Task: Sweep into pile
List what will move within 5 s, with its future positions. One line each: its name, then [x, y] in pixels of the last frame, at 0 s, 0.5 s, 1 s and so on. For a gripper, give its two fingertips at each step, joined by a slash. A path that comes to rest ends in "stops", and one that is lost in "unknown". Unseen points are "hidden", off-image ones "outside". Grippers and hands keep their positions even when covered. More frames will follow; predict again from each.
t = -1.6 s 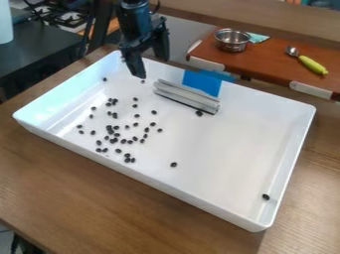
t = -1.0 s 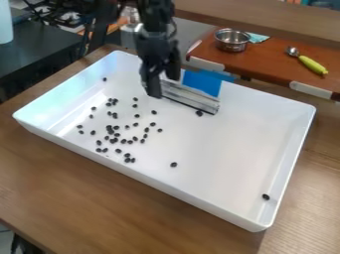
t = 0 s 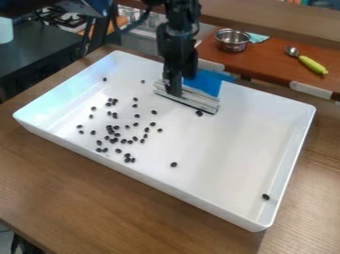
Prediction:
silver aluminum bar: [186, 97] [188, 96] [182, 100] [161, 112] [141, 124] [140, 113] [152, 86] [162, 65] [161, 64] [158, 68] [149, 77]
black robot gripper: [176, 97]/[191, 80] [179, 98]/[190, 84] [172, 102]/[181, 91] [149, 113]/[159, 102] [126, 124]/[138, 113] [126, 114]/[137, 103] [140, 90]/[149, 79] [152, 70]/[160, 60] [151, 69]/[160, 59] [148, 72]/[156, 62] [139, 82]/[147, 71]

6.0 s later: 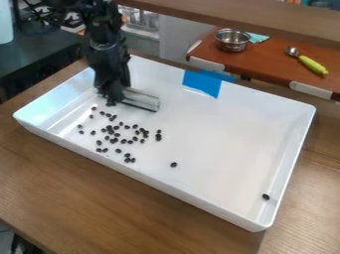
silver aluminum bar: [129, 98] [110, 114] [96, 138] [130, 109] [148, 116] [165, 123] [135, 139] [146, 123] [211, 107] [235, 132] [243, 164]
group of black beans: [119, 132] [117, 137] [118, 147] [120, 147] [120, 147] [120, 147] [113, 152] [105, 152] stops
black robot gripper: [117, 102]/[126, 91] [96, 119]/[106, 108] [79, 142]/[90, 130] [114, 114]/[125, 103] [134, 120]/[144, 108] [153, 126]/[163, 113] [121, 142]/[132, 129] [131, 125]/[142, 112] [197, 109]/[207, 97] [219, 131]/[233, 119] [227, 160]/[243, 148]

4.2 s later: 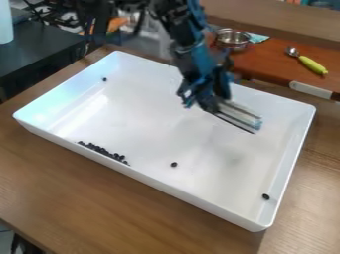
silver aluminum bar: [231, 113] [239, 145] [243, 164] [237, 162] [198, 145] [165, 128] [170, 122] [182, 126] [171, 139] [132, 139] [138, 116]
black bean: [174, 164] [174, 164] [174, 164] [174, 164] [174, 164] [174, 164] [174, 164] [174, 164] hidden hidden [155, 175]
black bean: [266, 197] [266, 197] [266, 197] [265, 197] [254, 195] [245, 189] [248, 189] stops
black robot gripper: [214, 113]/[227, 101] [222, 142]/[237, 131] [228, 161]/[243, 149] [221, 159]/[237, 147] [184, 141]/[199, 130] [152, 126]/[167, 116] [157, 120]/[172, 110] [169, 124]/[185, 114] [159, 137]/[175, 127] [120, 137]/[138, 128] [124, 114]/[140, 104]

